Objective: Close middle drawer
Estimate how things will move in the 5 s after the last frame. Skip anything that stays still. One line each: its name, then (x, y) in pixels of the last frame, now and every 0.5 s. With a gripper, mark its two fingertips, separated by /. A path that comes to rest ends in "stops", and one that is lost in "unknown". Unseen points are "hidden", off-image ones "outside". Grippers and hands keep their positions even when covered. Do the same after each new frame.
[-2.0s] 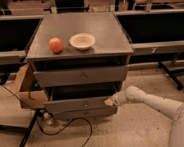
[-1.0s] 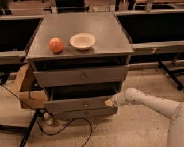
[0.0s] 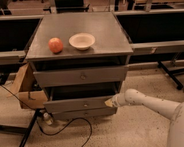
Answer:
robot gripper: (105, 102)/(106, 105) (104, 103)/(105, 105) (101, 104)/(102, 106) (100, 104)/(102, 106) (101, 103)/(102, 106) (100, 102)/(101, 105) (100, 101)/(101, 103) (101, 100)/(102, 103) stops

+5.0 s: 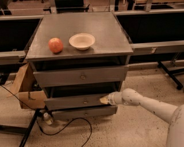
robot gripper: (99, 99)/(101, 102) (100, 99)/(101, 102) (100, 99)/(101, 102) (101, 99)/(102, 102) (101, 98)/(102, 101) (100, 97)/(102, 100) (100, 96)/(101, 98) (100, 95)/(101, 98) (100, 95)/(102, 97) (102, 94)/(103, 97) (103, 94)/(104, 96)

